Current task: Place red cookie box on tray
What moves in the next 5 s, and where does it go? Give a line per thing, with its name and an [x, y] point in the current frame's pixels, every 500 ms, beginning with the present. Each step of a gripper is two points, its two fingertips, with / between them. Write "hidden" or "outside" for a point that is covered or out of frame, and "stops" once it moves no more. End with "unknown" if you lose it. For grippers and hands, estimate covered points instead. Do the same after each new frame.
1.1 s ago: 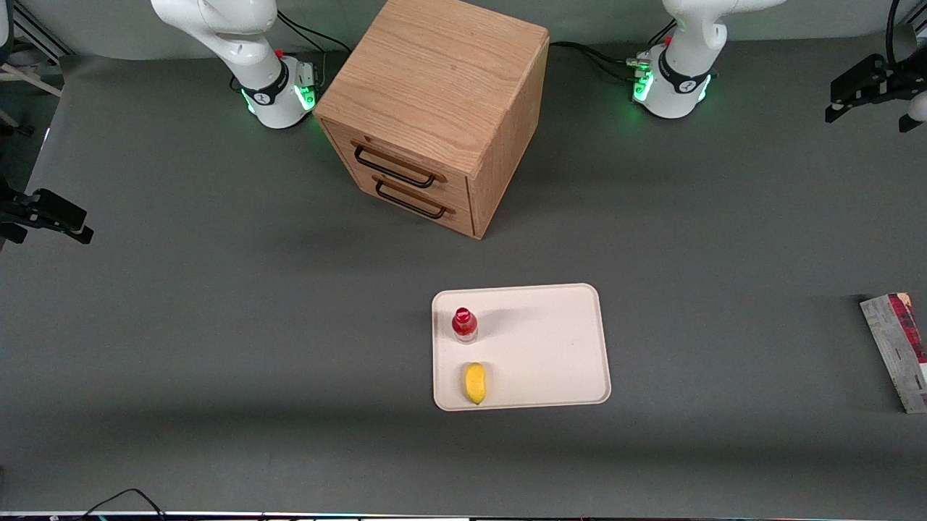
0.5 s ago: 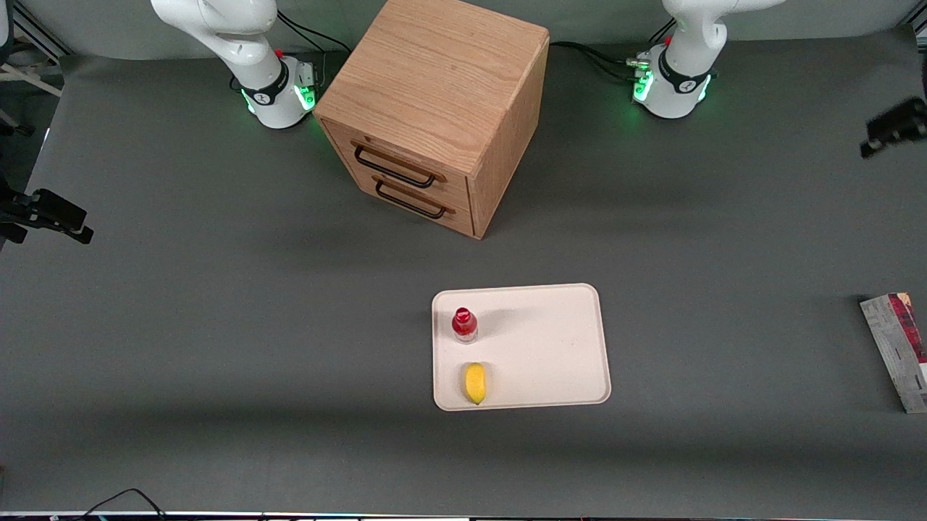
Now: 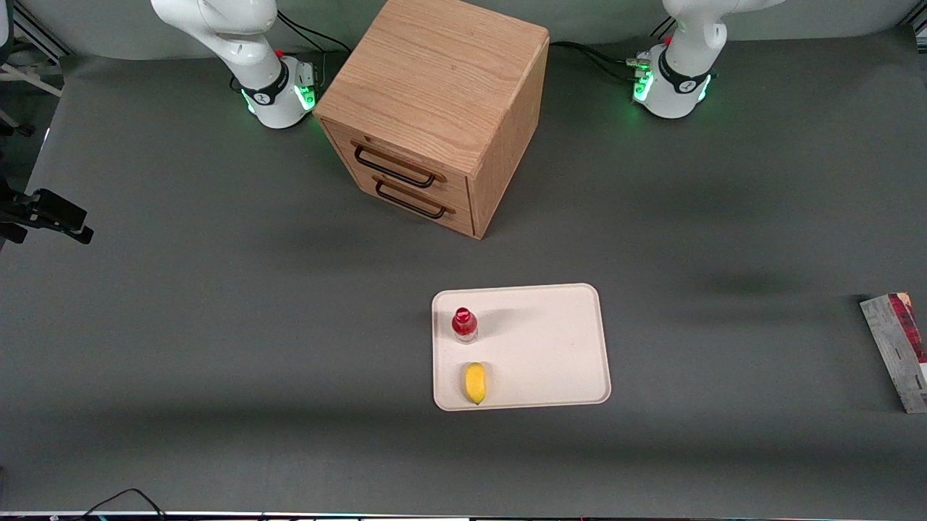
red cookie box: [901, 352] [901, 352] [901, 352] [907, 349] [916, 343] [918, 338] [794, 318] [683, 306] [623, 321] [587, 330] [587, 330]
right gripper: outside outside [891, 352]/[914, 349] outside outside outside outside [673, 314]/[696, 310] [611, 326]/[633, 323] [584, 331]/[608, 330] [611, 327]/[639, 327]

